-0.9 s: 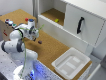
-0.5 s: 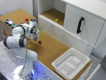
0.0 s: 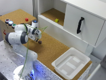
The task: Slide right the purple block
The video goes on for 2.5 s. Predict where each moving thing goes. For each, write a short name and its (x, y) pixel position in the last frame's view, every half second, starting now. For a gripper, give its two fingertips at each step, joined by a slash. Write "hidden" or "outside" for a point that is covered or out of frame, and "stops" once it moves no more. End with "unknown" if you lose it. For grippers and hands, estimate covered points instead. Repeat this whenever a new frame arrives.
gripper: (37, 39)/(33, 36) (38, 39)/(34, 37) (39, 39)/(35, 37) (38, 39)/(37, 38) (39, 39)/(39, 39) (40, 41)/(40, 40)

